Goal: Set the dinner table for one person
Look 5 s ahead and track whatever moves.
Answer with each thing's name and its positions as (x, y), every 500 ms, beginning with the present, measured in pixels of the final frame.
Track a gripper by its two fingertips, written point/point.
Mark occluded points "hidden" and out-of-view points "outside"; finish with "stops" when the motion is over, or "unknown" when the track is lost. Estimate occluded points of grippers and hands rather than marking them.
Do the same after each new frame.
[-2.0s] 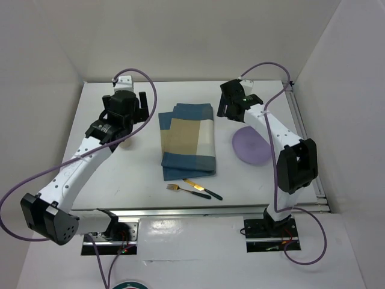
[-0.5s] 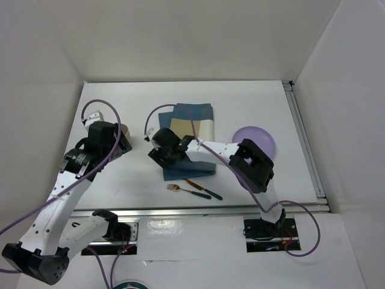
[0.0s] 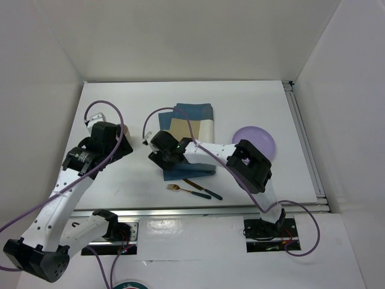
blue and tan checked placemat: (188, 141) (188, 141) (187, 141) (186, 142) (187, 143) (190, 135) (190, 115) (192, 114) (187, 114) (178, 98) (181, 103)
robot's left gripper: (110, 155)/(128, 147) (110, 158)/(128, 149) (111, 159)/(129, 150) (133, 177)/(148, 170) (154, 181)/(167, 175) (169, 173)/(169, 173) (152, 103)/(152, 103) (125, 96)/(125, 96) (130, 77)/(130, 77) (133, 53)/(133, 53) (129, 96)/(135, 89)
robot's right gripper: (163, 168)/(169, 160) (162, 167)/(169, 158) (167, 164)/(167, 164) (182, 134)/(182, 134) (200, 133)/(200, 133) (208, 129)/(208, 129) (231, 95)/(231, 95) (248, 83)/(248, 83) (241, 77)/(241, 77) (225, 54)/(225, 54) (217, 115)/(222, 116)

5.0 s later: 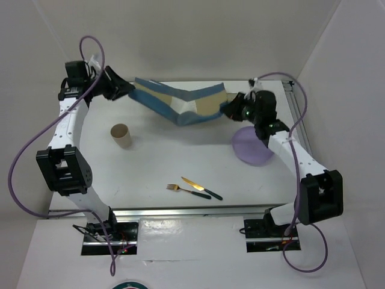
blue and tan checked placemat: (180, 102) (183, 119) (185, 121) (187, 126) (183, 130) (183, 130) (183, 130) (182, 130) (181, 130) (184, 127) (184, 127)
robot's left gripper: (130, 91)/(134, 86) (130, 106)/(138, 102) (155, 137)/(164, 134) (156, 147)/(164, 145) (153, 122)/(163, 120) (142, 108)/(155, 104) (135, 103)/(148, 98) (133, 108)/(146, 103) (134, 108)/(146, 103) (131, 106)/(143, 101) (134, 106)/(144, 102)
robot's right gripper: (220, 109)/(222, 109) (214, 139)/(215, 139) (206, 142)/(206, 142) (208, 150)/(208, 150) (209, 143)/(209, 143) (219, 102)/(224, 104) (219, 100)/(228, 104) (220, 102)/(222, 103) (221, 103)/(221, 103) (224, 91)/(224, 91) (223, 91)/(223, 91)

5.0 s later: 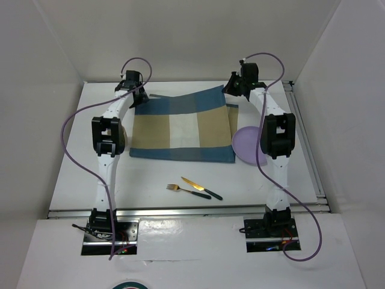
blue and tan checked placemat: (184, 127) (185, 127) (185, 127) (185, 127) (185, 127) (183, 126) (181, 123) (184, 120) (187, 116) (188, 120) (188, 122)
robot's left gripper: (134, 106)/(144, 102) (140, 105)/(140, 105) (136, 101)/(136, 101) (130, 99)/(144, 93) (133, 109)/(142, 106) (138, 107)/(138, 107) (134, 87)/(134, 87) (142, 84)/(142, 84) (140, 75)/(140, 75) (151, 86)/(151, 86) (143, 91)/(157, 87)
robot's right gripper: (223, 91)/(223, 91) (223, 91)/(223, 91) (223, 91)/(223, 91) (223, 93)/(223, 93) (222, 93)/(222, 93) (222, 93)/(222, 93) (225, 96)/(225, 96) (232, 89)/(232, 89) (237, 79)/(237, 79) (235, 94)/(235, 94) (234, 98)/(245, 103)

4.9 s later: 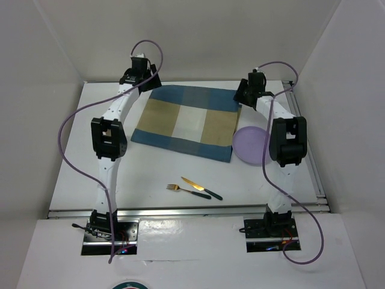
blue and tan checked placemat: (188, 122) (188, 122) (187, 126) (186, 131) stops
purple plate: (253, 145) (253, 145) (253, 145) (253, 145) (253, 145) (253, 145) (253, 145) (252, 137) (203, 125) (186, 125) (185, 129)
robot's left gripper: (144, 88)/(158, 84) (145, 115)/(155, 112) (143, 135)/(150, 133) (145, 149)/(152, 147) (140, 129)/(151, 127) (136, 123)/(150, 119) (135, 126)/(149, 124) (135, 127)/(149, 124) (125, 122)/(141, 118) (99, 136)/(115, 127) (105, 144)/(119, 134)
robot's right gripper: (235, 97)/(243, 101) (235, 104)/(243, 108) (235, 114)/(235, 114) (234, 115)/(234, 115) (233, 111)/(239, 114) (266, 138)/(277, 149) (256, 153)/(263, 166) (262, 156)/(262, 156) (216, 118)/(216, 118) (204, 134)/(204, 134) (197, 130)/(208, 135)

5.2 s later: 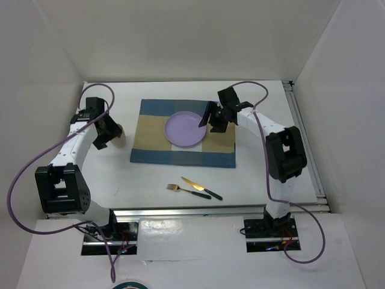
beige cup: (116, 135) (116, 135) (117, 134) (129, 127) (193, 118) (210, 160) (212, 168) (213, 171) (213, 170) (214, 156) (216, 116)
robot's left gripper: (106, 146)/(118, 136) (103, 145)/(114, 135) (107, 144)/(113, 137) (118, 129)/(118, 129) (182, 115)/(182, 115) (202, 153)/(202, 153) (204, 163)/(204, 163) (198, 160)/(208, 165) (176, 134)/(189, 136) (165, 138)/(178, 139) (154, 134)/(165, 134)
robot's right gripper: (200, 126)/(211, 131) (206, 127)/(218, 132) (207, 130)/(219, 134) (209, 126)/(221, 131) (227, 118)/(240, 123) (243, 127)/(258, 134) (246, 135)/(260, 143) (229, 151)/(243, 157) (215, 170)/(226, 170) (225, 156)/(225, 156) (225, 105)/(225, 105)

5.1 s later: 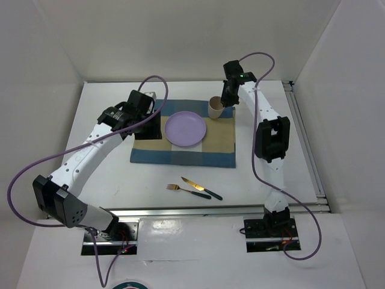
gold knife with dark handle: (202, 188) (202, 188) (202, 188) (202, 188) (202, 188) (203, 187) (206, 185) (207, 185) (211, 176) (219, 150) (225, 137)
robot's left gripper: (150, 138)/(162, 137) (151, 157)/(161, 156) (147, 155)/(159, 154) (151, 176)/(163, 175) (164, 189)/(178, 185) (170, 191)/(184, 187) (169, 192)/(183, 189) (171, 193)/(185, 190) (172, 190)/(187, 187) (181, 201)/(197, 196) (191, 200)/(205, 194)
robot's right gripper: (226, 106)/(226, 106) (223, 106)/(231, 108) (216, 96)/(233, 100) (209, 174)/(221, 172) (208, 195)/(216, 191) (209, 192)/(211, 192) (211, 191)/(211, 191) (209, 194)/(213, 193) (212, 189)/(214, 188) (221, 154)/(223, 154) (221, 143)/(226, 143)

